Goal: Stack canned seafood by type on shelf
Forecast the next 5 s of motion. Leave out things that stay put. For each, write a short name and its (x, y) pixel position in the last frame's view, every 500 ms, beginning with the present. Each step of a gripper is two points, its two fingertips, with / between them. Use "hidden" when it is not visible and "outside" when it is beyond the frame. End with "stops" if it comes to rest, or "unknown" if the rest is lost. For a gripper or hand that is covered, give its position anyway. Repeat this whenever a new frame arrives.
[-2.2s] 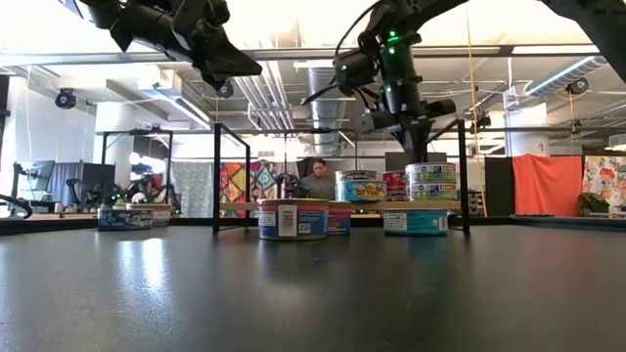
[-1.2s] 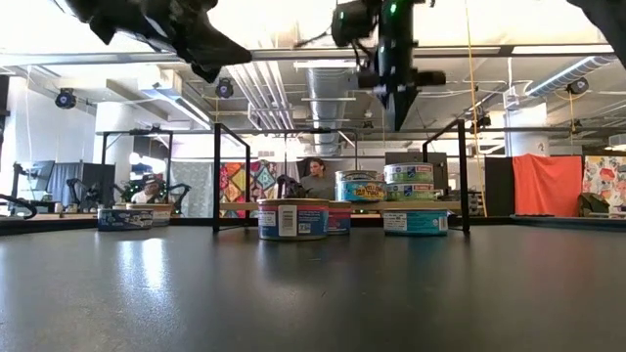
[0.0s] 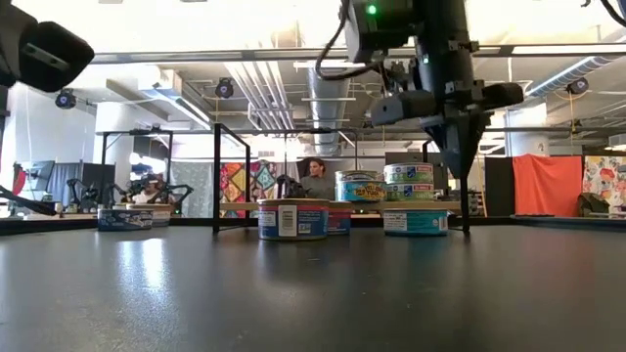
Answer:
teal yellowfin tuna can: (416, 222) (416, 222) (416, 222) (415, 223) (401, 224) (375, 225) (320, 228) (186, 224) (34, 183) stops
left gripper: outside outside (0, 171)/(37, 164) (0, 167)/(51, 158) (0, 165)/(55, 156) (28, 141)/(78, 155) (18, 177)/(83, 184) (73, 192)/(120, 194) (0, 200)/(54, 181) (0, 188)/(50, 169) (0, 176)/(47, 156)
right gripper: (457, 179)/(463, 179) (458, 196)/(463, 196) (439, 192)/(445, 192) (434, 206)/(440, 206) (431, 186)/(437, 186) (419, 218)/(424, 218) (392, 220)/(399, 219) (313, 204)/(320, 204) (353, 225)/(359, 224) (333, 190)/(340, 191) (313, 156)/(321, 158)

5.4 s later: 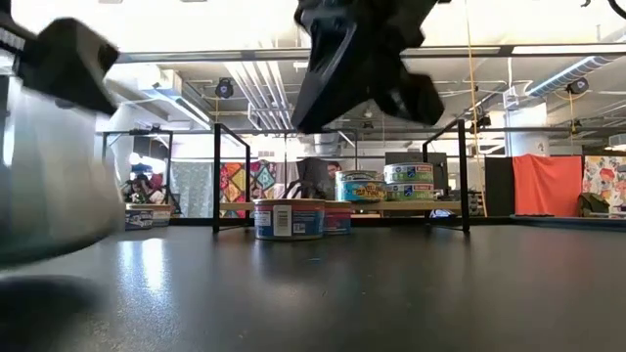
teal yellowfin tuna can: (34, 180) (53, 241) (103, 247) (192, 238) (221, 238) (212, 238) (174, 240) stops
left gripper: (0, 166)/(44, 147) (0, 146)/(56, 129) (37, 212)/(52, 200) (60, 224)/(106, 211) (37, 228)/(102, 220) (96, 244)/(125, 236) (92, 216)/(100, 208) (26, 214)/(35, 208) (48, 235)/(61, 222) (70, 255)/(87, 236) (86, 271)/(105, 248)
right gripper: (296, 128)/(306, 131) (321, 142)/(331, 145) (294, 207)/(308, 214) (306, 210)/(320, 217) (330, 229)/(340, 232) (298, 215)/(308, 217) (253, 178)/(264, 181) (296, 179)/(305, 182) (297, 189)/(306, 191) (297, 199)/(306, 200) (291, 212)/(300, 212)

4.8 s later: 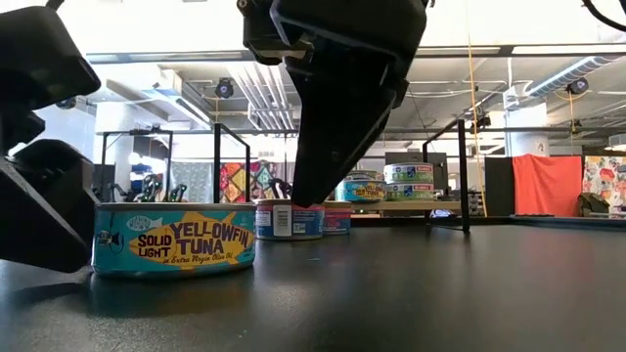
teal yellowfin tuna can: (174, 240) (183, 239) (195, 233) (199, 228) (233, 210) (284, 156) (322, 113) (352, 131) (360, 145) (358, 140) (362, 162)
left gripper: (83, 267)/(103, 244) (112, 260)/(128, 237) (159, 234)/(172, 211) (186, 226)/(196, 204) (219, 207)/(226, 189) (266, 149)/(267, 140) (314, 105)/(297, 117) (349, 126)/(330, 130) (357, 142)/(339, 144) (354, 136)/(337, 138) (359, 160)/(342, 159)
right gripper: (297, 204)/(306, 205) (270, 234)/(281, 229) (229, 260)/(255, 247) (215, 260)/(256, 243) (269, 203)/(302, 201) (355, 73)/(373, 108) (365, 29)/(385, 54) (406, 58)/(416, 68) (394, 79)/(401, 81) (372, 115)/(376, 117) (359, 136)/(364, 138)

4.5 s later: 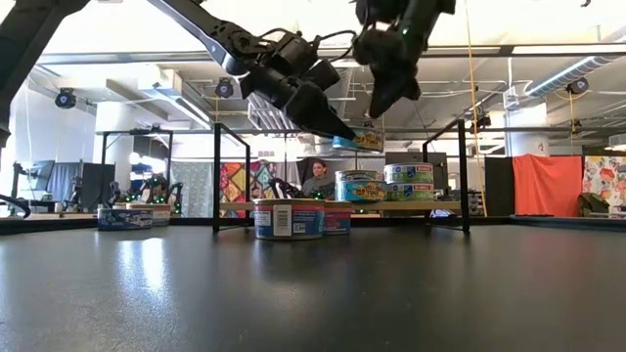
teal yellowfin tuna can: (358, 140) (362, 162) (359, 168) (354, 170) (360, 171) stops
left gripper: (354, 136)/(337, 138) (359, 160)/(342, 159) (356, 165)/(340, 164) (351, 169)/(336, 166) (356, 169)/(340, 168) (359, 172)/(342, 170) (359, 172)/(342, 170) (359, 172)/(342, 170) (359, 172)/(342, 170) (352, 163)/(341, 163) (342, 111)/(334, 120)
right gripper: (372, 115)/(376, 117) (359, 136)/(364, 138) (364, 150)/(369, 152) (357, 157)/(362, 159) (342, 154)/(347, 156) (346, 158)/(350, 160) (344, 158)/(349, 160) (360, 154)/(365, 156) (355, 161)/(360, 163) stops

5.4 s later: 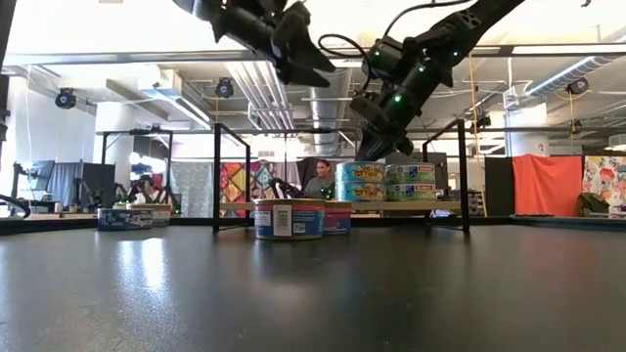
left gripper: (335, 69)/(329, 85) (331, 59)/(326, 77) (329, 53)/(323, 73) (326, 48)/(320, 69) (319, 35)/(314, 57) (317, 32)/(311, 54) (310, 64)/(304, 80) (298, 111)/(289, 119) (301, 98)/(291, 110) (310, 130)/(297, 138) (326, 178)/(319, 180)
right gripper: (354, 167)/(359, 169) (346, 149)/(350, 152) (351, 157)/(355, 159) (355, 164)/(359, 166) (375, 156)/(379, 157) (395, 163)/(399, 164) (395, 160)/(399, 161) (390, 149)/(395, 150) (391, 103)/(396, 104) (407, 56)/(412, 57) (457, 41)/(463, 42)

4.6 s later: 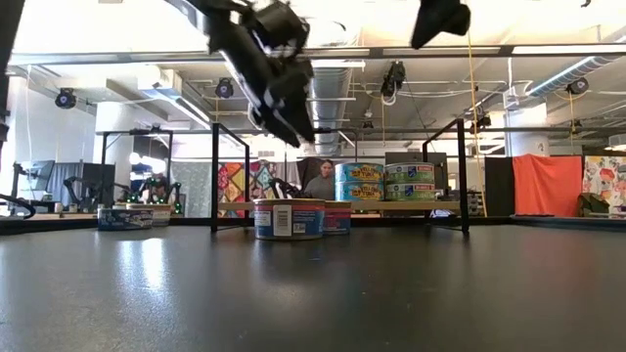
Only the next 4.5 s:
blue and red Wild Planet can: (289, 219) (289, 219) (289, 219) (289, 219) (289, 219) (289, 219) (289, 219) (289, 219) (278, 220) (260, 221)
left gripper: (313, 140)/(298, 146) (327, 180)/(321, 182) (335, 188)/(329, 191) (342, 178)/(338, 182) (348, 98)/(343, 99) outside outside outside outside outside
right gripper: (412, 47)/(417, 49) (461, 37)/(467, 38) (484, 18)/(490, 19) (503, 3)/(509, 4) outside outside (494, 112)/(502, 112) (387, 146)/(393, 147) (314, 171)/(319, 172) (310, 175)/(315, 176)

